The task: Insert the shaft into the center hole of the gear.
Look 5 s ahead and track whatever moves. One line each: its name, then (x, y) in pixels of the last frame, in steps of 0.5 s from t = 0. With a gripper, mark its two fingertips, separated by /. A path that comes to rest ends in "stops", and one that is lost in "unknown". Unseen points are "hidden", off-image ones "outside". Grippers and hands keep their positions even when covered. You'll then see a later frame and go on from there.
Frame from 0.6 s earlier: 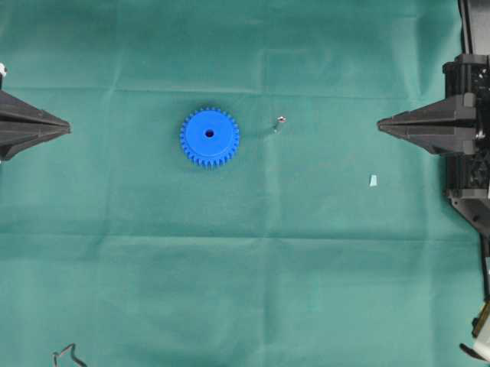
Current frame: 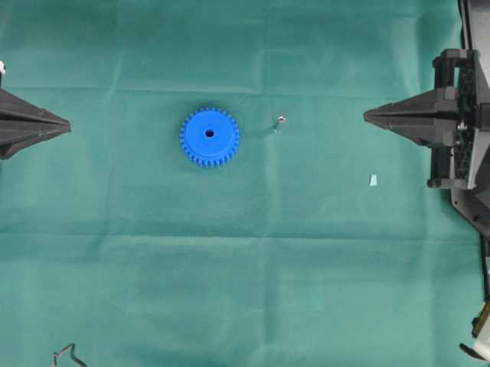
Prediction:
small metal shaft: (279, 124) (279, 124) (279, 124) (279, 124) (279, 121) (280, 116) (261, 114) (229, 115) (204, 118) stops
robot's right gripper: (374, 121)/(374, 119) (321, 137)/(327, 82) (284, 135)/(296, 90) (269, 134)/(284, 98) (275, 120)/(277, 113) (274, 119)/(277, 112) (278, 111)/(281, 104) (224, 111)/(227, 104) (198, 118)/(201, 110) (199, 126)/(201, 118) (201, 125)/(204, 117)

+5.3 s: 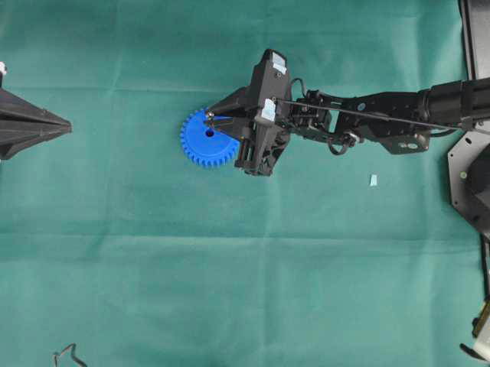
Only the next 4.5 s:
small metal shaft: (210, 119) (208, 123) (206, 126) (209, 130) stops
robot's right gripper: (206, 123)/(208, 115) (202, 131)/(204, 124) (200, 128)/(202, 120) (203, 132)/(206, 125) (205, 134)/(207, 127) (204, 135)/(207, 127) (200, 152)/(213, 112) (198, 146)/(211, 102) (214, 136)/(225, 85) (283, 133)/(291, 80)

